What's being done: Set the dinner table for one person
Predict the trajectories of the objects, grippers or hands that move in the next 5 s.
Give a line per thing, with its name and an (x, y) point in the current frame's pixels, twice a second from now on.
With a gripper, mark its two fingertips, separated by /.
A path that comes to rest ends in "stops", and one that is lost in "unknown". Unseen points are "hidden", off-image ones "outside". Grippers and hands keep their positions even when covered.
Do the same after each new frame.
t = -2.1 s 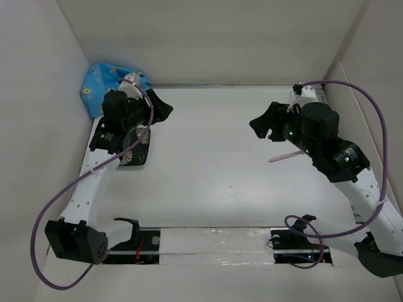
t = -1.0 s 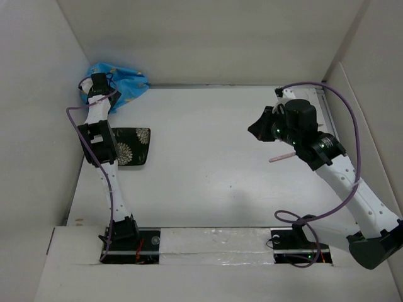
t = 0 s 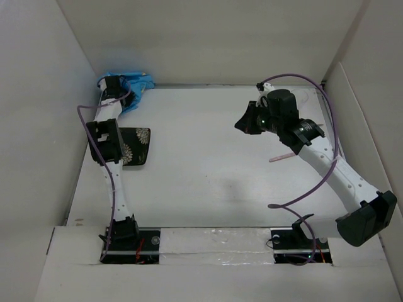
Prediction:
blue patterned placemat: (128, 90) (164, 112) (203, 138) (209, 143) (207, 142) (206, 141) (204, 140) (202, 123) (199, 81) (210, 121) (214, 128)
robot's left gripper: (133, 98)/(134, 97) (177, 61)/(179, 60) (202, 124)/(212, 118) (159, 113)/(170, 103) (169, 137)/(178, 126) (172, 131)/(179, 121) (176, 124)/(177, 122) (175, 108)/(176, 107) (164, 44)/(164, 42) (162, 139)/(167, 135) (158, 147)/(170, 140)
robot's right gripper: (235, 125)/(235, 125) (244, 117)/(248, 117) (247, 133)/(256, 135) (243, 149)/(243, 149) (222, 160)/(231, 160) (211, 174)/(219, 174) (206, 178)/(206, 178) (224, 133)/(224, 133) (250, 49)/(250, 49) (251, 145)/(251, 145) (254, 147)/(255, 147)

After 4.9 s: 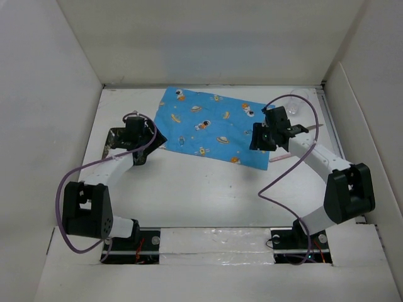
blue patterned placemat: (214, 128) (214, 130) (213, 132) (209, 138) stops
robot's left gripper: (154, 147)/(166, 139) (166, 144)/(178, 139) (173, 146)/(175, 146) (174, 163)/(175, 163) (165, 153)/(174, 150) (167, 163)/(176, 161) (165, 164)/(174, 162) (151, 129)/(152, 128) (138, 137)/(144, 133) (130, 145)/(143, 143) (133, 156)/(146, 155)
robot's right gripper: (251, 148)/(259, 148) (241, 151)/(249, 152) (244, 154)/(253, 156) (254, 130)/(263, 133) (253, 147)/(254, 147) (248, 164)/(254, 166) (249, 167)/(256, 170) (219, 138)/(219, 138) (164, 144)/(164, 144) (142, 143)/(147, 144) (145, 148)/(149, 149)

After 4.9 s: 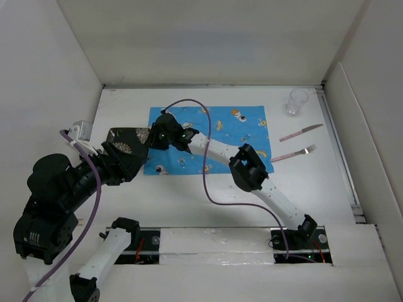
black floral square plate: (128, 147) (127, 147) (125, 147) (147, 129) (201, 112) (208, 136) stops
robot's left gripper: (133, 156)/(146, 154) (132, 158)/(146, 157) (127, 157)/(141, 155) (107, 141)/(123, 136) (139, 124)/(141, 123) (150, 127)/(159, 125) (151, 129)/(161, 126) (152, 129)/(160, 127) (153, 132)/(157, 131) (145, 134)/(154, 132) (146, 135)/(156, 133)
robot's right gripper: (145, 146)/(149, 147) (142, 153)/(145, 154) (142, 153)/(142, 153) (160, 131)/(160, 131) (221, 126)/(221, 126) (226, 137)/(226, 137) (224, 142)/(225, 143) (231, 135)/(236, 137) (293, 93)/(296, 97) (305, 99)/(310, 104) (308, 103)/(308, 103)

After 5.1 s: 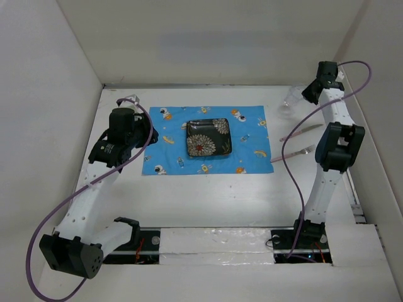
clear drinking glass: (293, 98) (248, 101) (254, 111) (254, 111) (254, 111) (254, 111) (254, 111) (254, 111) (254, 111) (254, 111) hidden
pink-handled knife: (302, 132) (302, 132) (302, 132) (302, 132) (302, 132) (301, 132) (301, 132) (302, 128) (279, 121) (244, 128) (241, 140)
robot's left gripper: (148, 135)/(157, 133) (150, 140)/(159, 139) (149, 143)/(159, 142) (151, 143)/(159, 142) (154, 146)/(161, 145) (154, 146)/(162, 145) (152, 145)/(160, 144) (151, 145)/(159, 144) (156, 143)/(167, 141) (158, 142)/(169, 140) (156, 148)/(167, 145)
robot's right gripper: (305, 97)/(305, 97) (260, 98)/(260, 98) (264, 107)/(264, 108) (277, 103)/(277, 103) (292, 127)/(299, 132) (292, 130)/(296, 132) (294, 133)/(298, 136) (298, 136)/(298, 136) (282, 108)/(282, 108) (245, 136)/(245, 136) (241, 146)/(241, 146)

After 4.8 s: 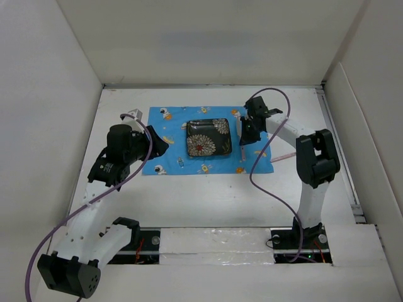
pink-handled fork: (293, 154) (293, 154) (293, 154) (293, 154) (293, 154) (293, 154) (291, 154) (215, 122) (167, 132) (169, 137) (171, 141)
robot's left gripper: (157, 147)/(167, 144) (157, 151)/(168, 149) (185, 139)/(189, 139) (272, 144)/(282, 151) (276, 151)/(289, 161) (282, 157)/(288, 161) (284, 160)/(286, 162) (261, 127)/(264, 128) (163, 146)/(166, 145) (168, 152)/(171, 151) (172, 149)/(174, 148)
robot's right gripper: (241, 144)/(241, 144) (237, 143)/(247, 144) (280, 109)/(280, 109) (304, 82)/(304, 82) (276, 103)/(276, 103) (280, 96)/(280, 96) (304, 86)/(305, 86) (318, 73)/(318, 73) (260, 110)/(260, 110) (254, 116)/(254, 116) (255, 121)/(255, 122)

